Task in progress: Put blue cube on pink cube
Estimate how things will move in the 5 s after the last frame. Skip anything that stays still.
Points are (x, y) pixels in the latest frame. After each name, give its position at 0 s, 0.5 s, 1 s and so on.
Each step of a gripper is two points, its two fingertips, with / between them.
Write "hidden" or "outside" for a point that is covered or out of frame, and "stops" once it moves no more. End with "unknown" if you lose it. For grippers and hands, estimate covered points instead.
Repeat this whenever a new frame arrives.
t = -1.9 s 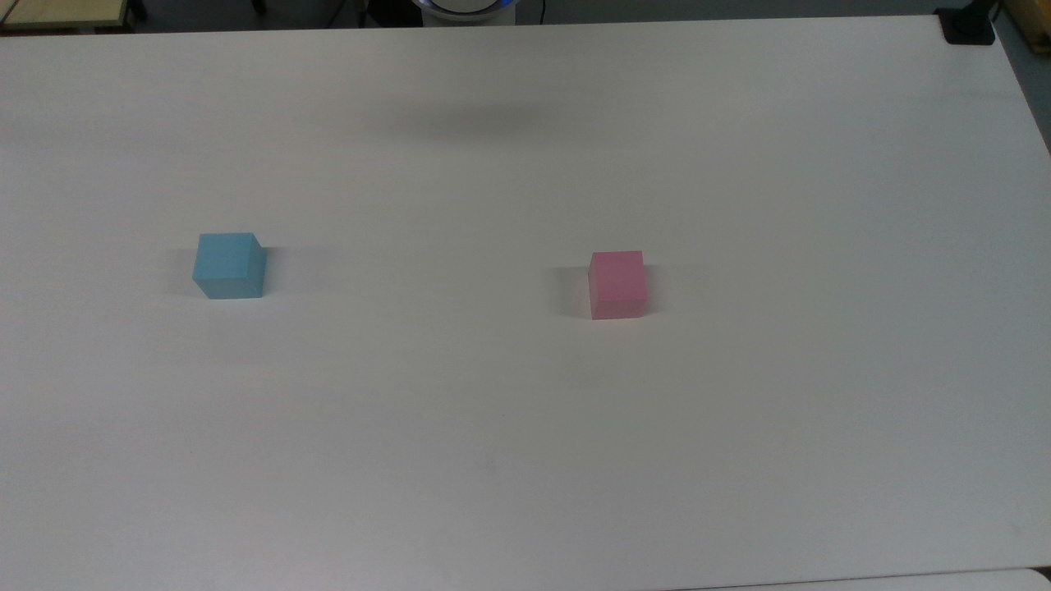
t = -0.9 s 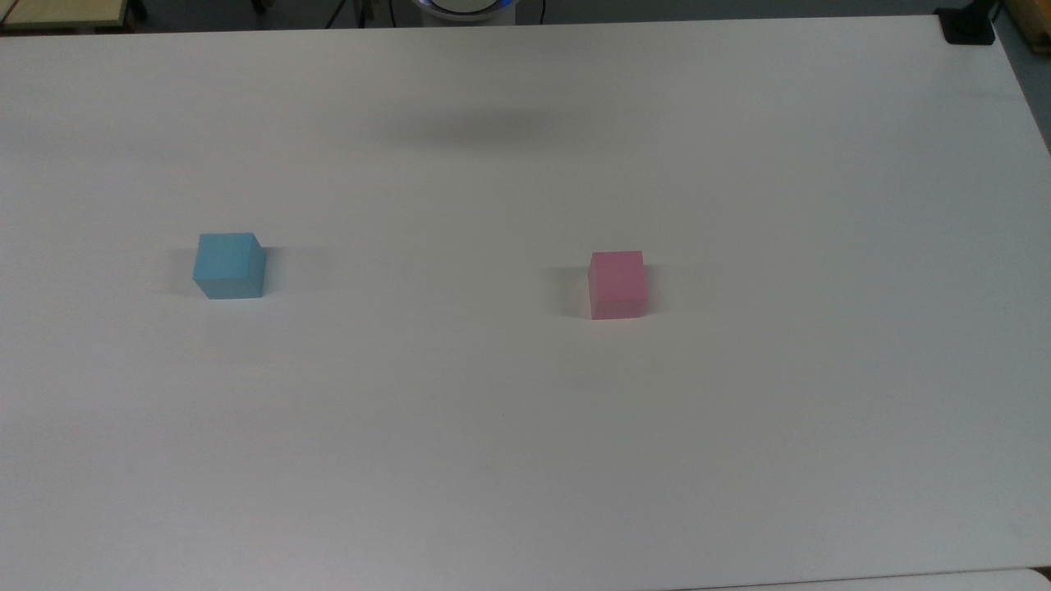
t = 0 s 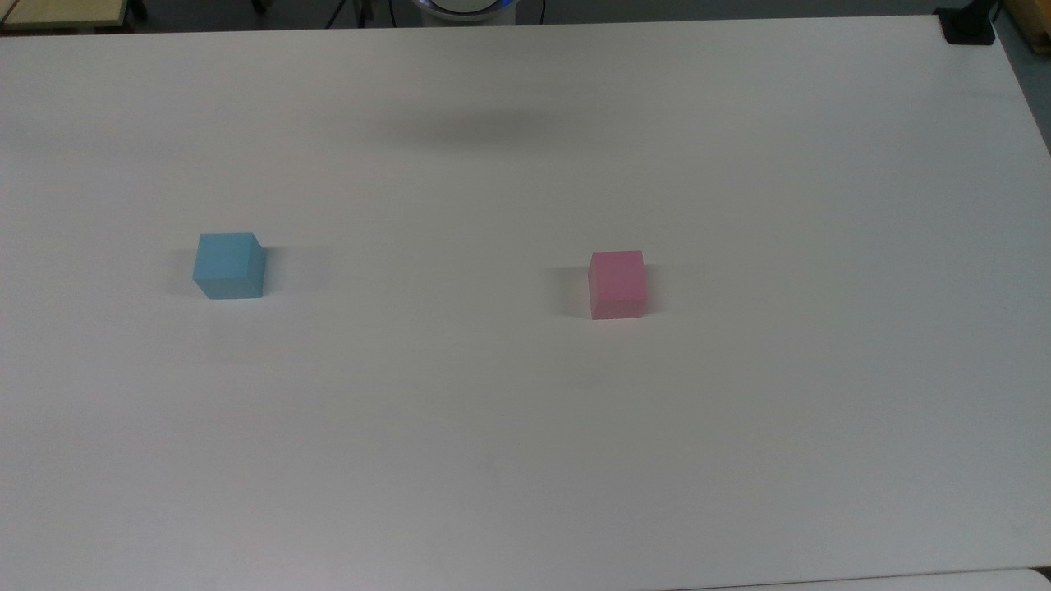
gripper: (275, 0)/(369, 13) (274, 0)/(368, 12) (273, 3)/(368, 9) (273, 5)/(368, 9) (273, 5)/(368, 10) (260, 5)/(356, 6) (196, 1)/(295, 5) (149, 78)/(244, 87) (159, 175)/(243, 185) (179, 226)/(257, 235) (185, 245)/(261, 253)

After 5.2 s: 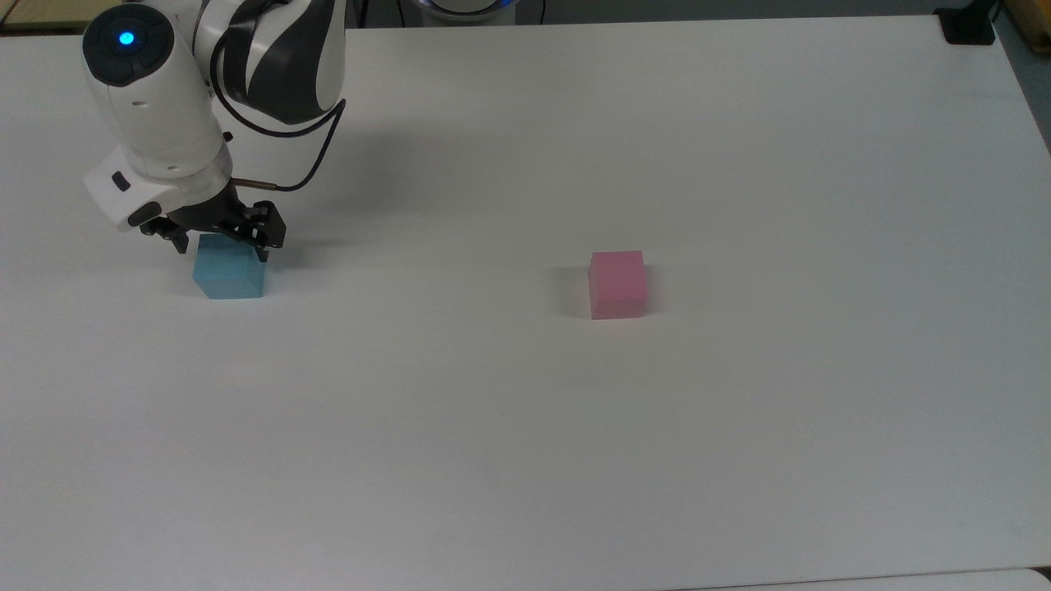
blue cube: (230, 266) (222, 268) (233, 237) (293, 167) (372, 136) (453, 160) (537, 195) (593, 222) (631, 232) (632, 251) (629, 262)
gripper: (183, 252)/(258, 260) (192, 257)/(240, 263) (202, 226)/(253, 232) (257, 152)/(313, 155) (345, 118)/(403, 120) (422, 146)/(477, 149) (513, 181)/(567, 188) (566, 206)/(620, 213) (603, 220)/(655, 224) (599, 238)/(649, 242) (606, 250)/(653, 254)

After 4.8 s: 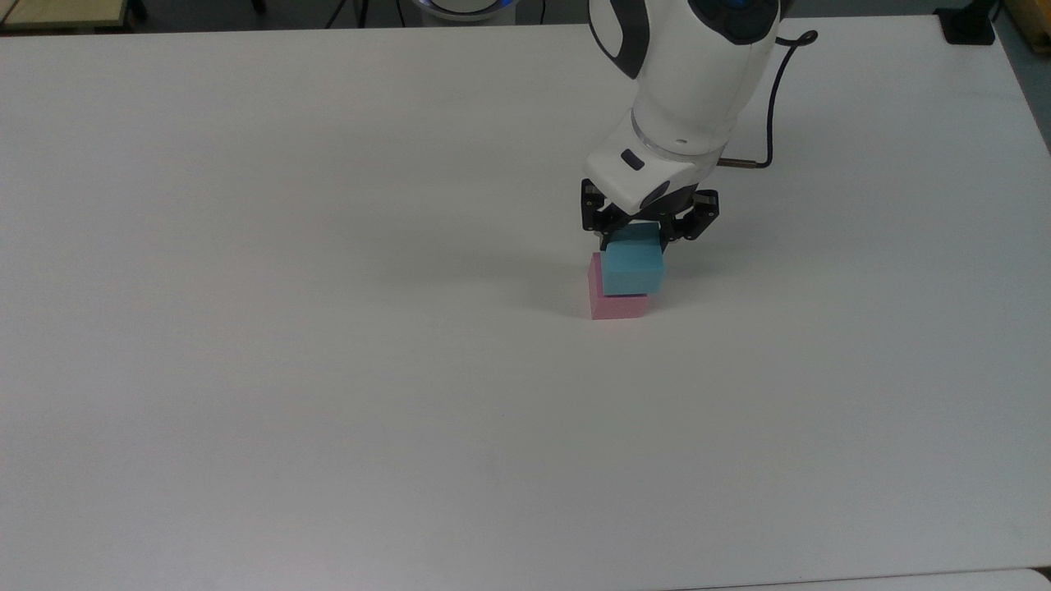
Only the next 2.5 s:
gripper: (606, 248)/(656, 253) (592, 248)/(658, 255) (585, 246)/(659, 255) (480, 178)/(563, 203) (367, 53)/(458, 81) (297, 12)/(392, 33)

